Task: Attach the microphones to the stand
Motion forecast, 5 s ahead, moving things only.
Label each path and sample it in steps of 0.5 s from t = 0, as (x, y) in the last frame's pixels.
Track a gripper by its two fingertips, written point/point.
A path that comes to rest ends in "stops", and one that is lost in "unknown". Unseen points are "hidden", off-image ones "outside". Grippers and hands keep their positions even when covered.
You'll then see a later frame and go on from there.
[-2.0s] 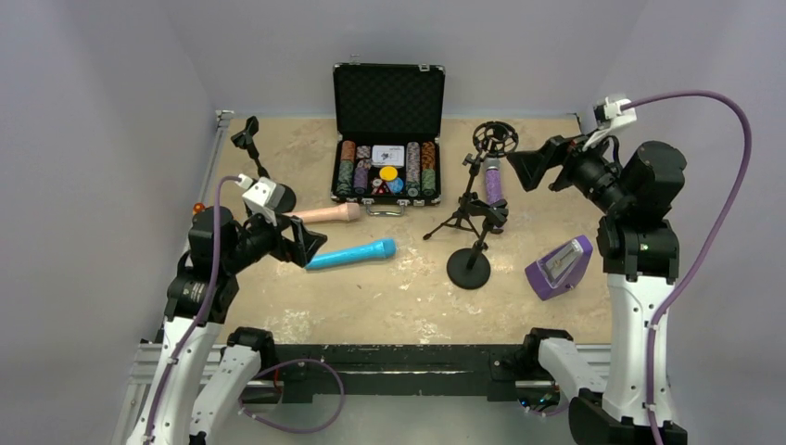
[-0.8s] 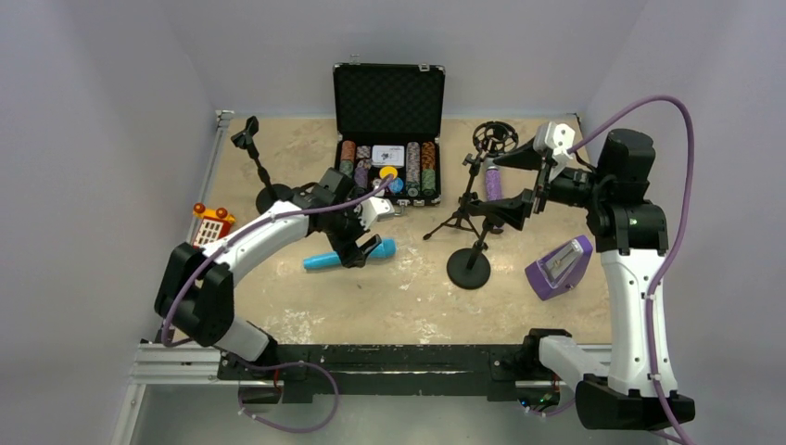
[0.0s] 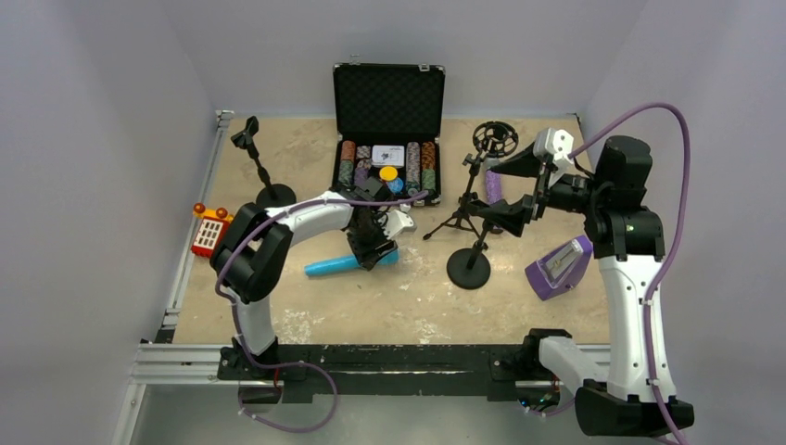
blue microphone: (352, 262) (355, 251) (382, 196) (435, 119) (461, 122) (465, 116) (504, 77) (511, 76) (505, 88) (495, 141) (493, 145)
robot's left gripper: (364, 252)/(371, 268) (365, 255)/(370, 265) (378, 172)/(388, 184) (450, 101)/(458, 108) (467, 101)/(475, 108) (467, 97)/(480, 109) (386, 137)/(406, 159) (358, 192)/(382, 210) (351, 211)/(374, 228) (342, 216)/(366, 234) (334, 223)/(359, 242)
robot's right gripper: (479, 209)/(492, 168) (480, 212)/(493, 169) (484, 198)/(496, 155) (464, 155)/(473, 124) (448, 141)/(453, 121) (451, 138)/(451, 130) (487, 94)/(495, 86) (492, 92)/(501, 84) (487, 107)/(495, 100) (477, 128)/(492, 116) (480, 123)/(499, 104)

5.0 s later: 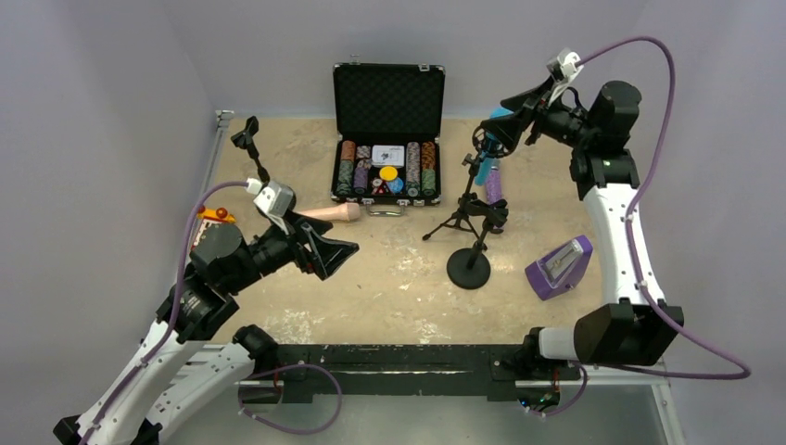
robot's left gripper: (333, 224)/(357, 243) (327, 234)/(353, 251) (333, 240)/(358, 257) (349, 245)/(370, 264) (366, 252)/(383, 272) (381, 259)/(394, 283) (397, 269)/(408, 295) (409, 276)/(417, 306) (418, 280)/(424, 312) (427, 287)/(433, 320) (431, 292)/(437, 326)
robot's right gripper: (481, 122)/(501, 102) (487, 157)/(507, 126) (482, 209)/(496, 176) (478, 227)/(489, 193) stops

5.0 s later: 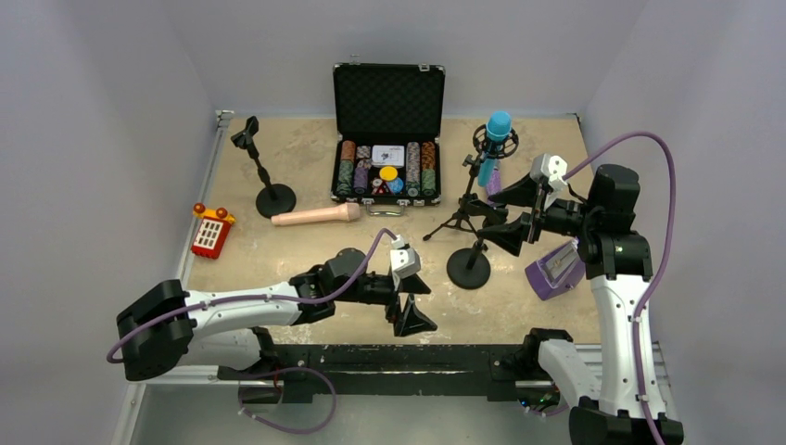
black round-base microphone stand: (475, 250) (475, 250) (475, 250) (475, 250) (475, 250) (475, 250) (475, 250) (475, 250) (471, 251) (444, 257) (397, 257)
robot's left gripper: (431, 292)/(437, 326) (428, 293)/(434, 327) (423, 292)/(429, 327) (425, 287)/(431, 324) (430, 286)/(436, 323) (441, 284)/(446, 322) (464, 257)/(473, 294) (473, 223)/(488, 251) (489, 231)/(492, 237) (455, 243)/(457, 245) (401, 239)/(403, 241)
robot's right gripper: (478, 230)/(489, 197) (478, 230)/(489, 197) (478, 231)/(488, 198) (478, 231)/(488, 198) (478, 231)/(488, 198) (478, 231)/(488, 198) (483, 226)/(493, 193) (496, 208)/(510, 175) (496, 206)/(511, 176) (495, 208)/(511, 177) (487, 220)/(499, 187)

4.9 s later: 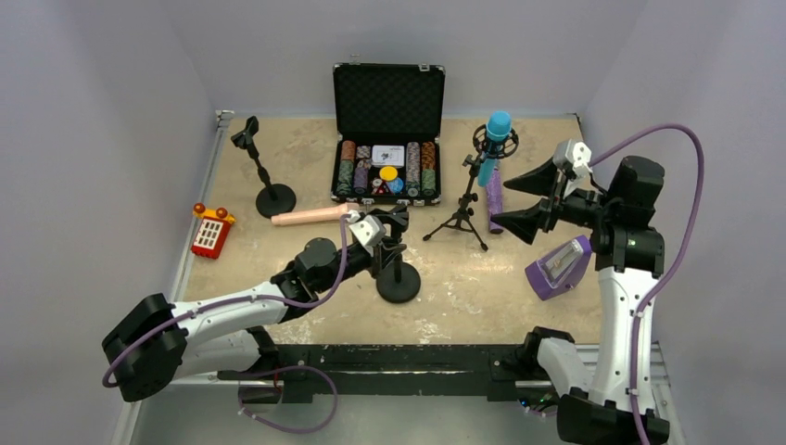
pink microphone: (317, 215) (317, 215) (317, 215) (317, 215) (317, 215) (317, 215) (317, 216) (317, 224) (321, 242) (324, 255) (326, 256)
robot's left gripper: (403, 241)/(404, 243) (404, 239)/(405, 241) (381, 237)/(401, 261) (344, 230)/(371, 258) (296, 208)/(329, 230) (317, 191)/(339, 215) (324, 208)/(337, 231) (329, 216)/(337, 228) (328, 232)/(337, 239) (325, 245)/(340, 251) (326, 248)/(339, 253)
robot's right gripper: (492, 215)/(504, 183) (480, 231)/(488, 196) (479, 233)/(487, 198) (479, 234)/(487, 198) (479, 239)/(486, 203) (478, 245)/(483, 209) (477, 247)/(481, 212) stops

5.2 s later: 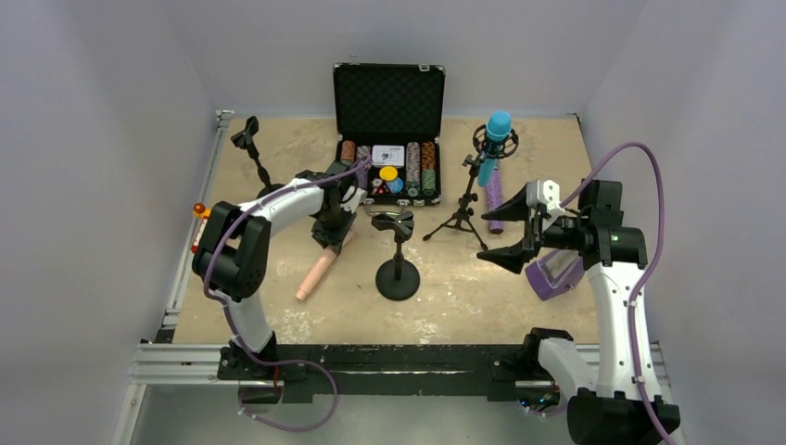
pink microphone: (327, 257) (326, 249) (328, 239) (330, 240) (335, 249) (341, 256) (344, 258) (346, 260) (347, 260) (347, 251) (344, 225)
robot's left gripper: (330, 249)/(337, 252) (326, 236)/(337, 241) (324, 224)/(335, 230) (328, 232)/(337, 241) (334, 242)/(341, 252) (341, 249)/(347, 260) (344, 251)/(350, 263) (345, 252)/(350, 263) (347, 252)/(352, 265) (347, 244)/(352, 256) (341, 217)/(349, 229)
robot's right gripper: (478, 253)/(482, 217) (478, 256)/(483, 219) (476, 251)/(478, 214) (468, 257)/(464, 217) (457, 259)/(450, 218) (445, 261)/(435, 221) (443, 260)/(434, 220) (442, 260)/(433, 220) (440, 261)/(430, 221) (423, 242)/(416, 203) (399, 237)/(395, 204)

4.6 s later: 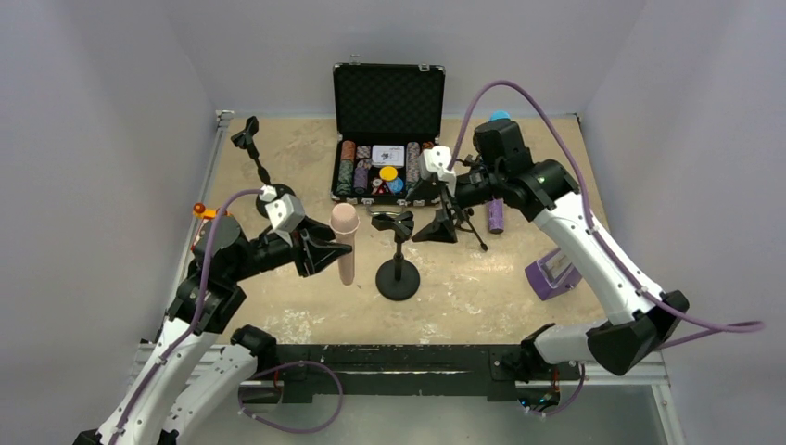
pink microphone: (345, 241) (344, 219) (355, 203) (366, 202) (375, 208) (381, 213) stops
robot's left gripper: (345, 233)/(351, 245) (342, 211)/(350, 222) (353, 196)/(360, 207) (365, 194)/(371, 206) (380, 202)/(385, 214) (381, 205)/(386, 218) (371, 195)/(385, 228) (321, 216)/(347, 246) (323, 246)/(349, 262) (332, 258)/(357, 269) (356, 276)/(378, 294)
robot's right gripper: (412, 238)/(407, 200) (397, 239)/(393, 207) (400, 234)/(398, 225) (401, 238)/(399, 225) (401, 240)/(399, 226) (405, 257)/(396, 219) (416, 256)/(408, 214) (442, 267)/(436, 223) (456, 285)/(452, 244) stops

